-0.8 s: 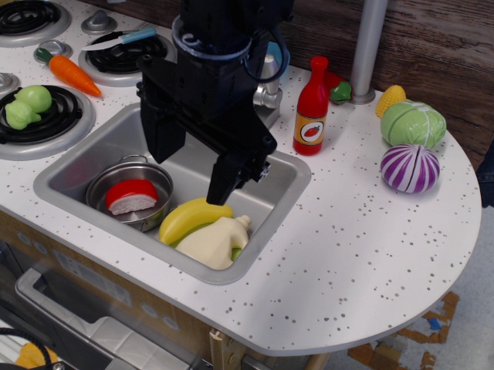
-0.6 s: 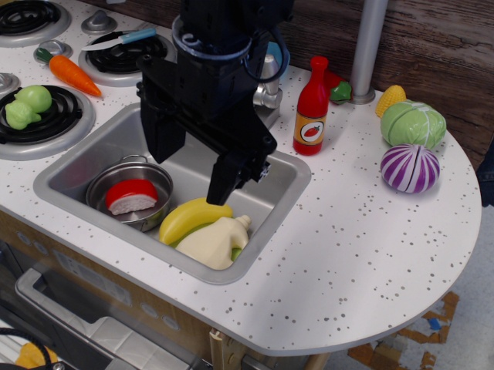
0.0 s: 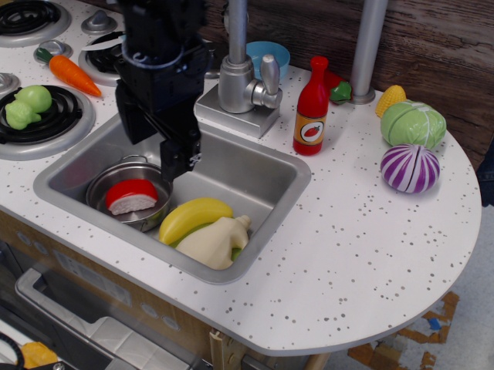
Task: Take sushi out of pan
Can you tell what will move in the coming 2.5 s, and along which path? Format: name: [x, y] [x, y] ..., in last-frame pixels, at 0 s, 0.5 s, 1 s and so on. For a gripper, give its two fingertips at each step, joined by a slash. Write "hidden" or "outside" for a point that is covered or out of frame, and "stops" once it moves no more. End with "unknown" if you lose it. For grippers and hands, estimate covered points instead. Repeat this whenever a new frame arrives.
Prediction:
red and white sushi: [131, 197] [131, 197] [131, 197] [131, 197] [131, 197] [125, 185]
black robot gripper: [139, 142]/[168, 180] [123, 160]/[140, 194] [125, 168]/[137, 201] [128, 177]/[134, 208] [130, 185]/[130, 215] [125, 172]/[125, 201]

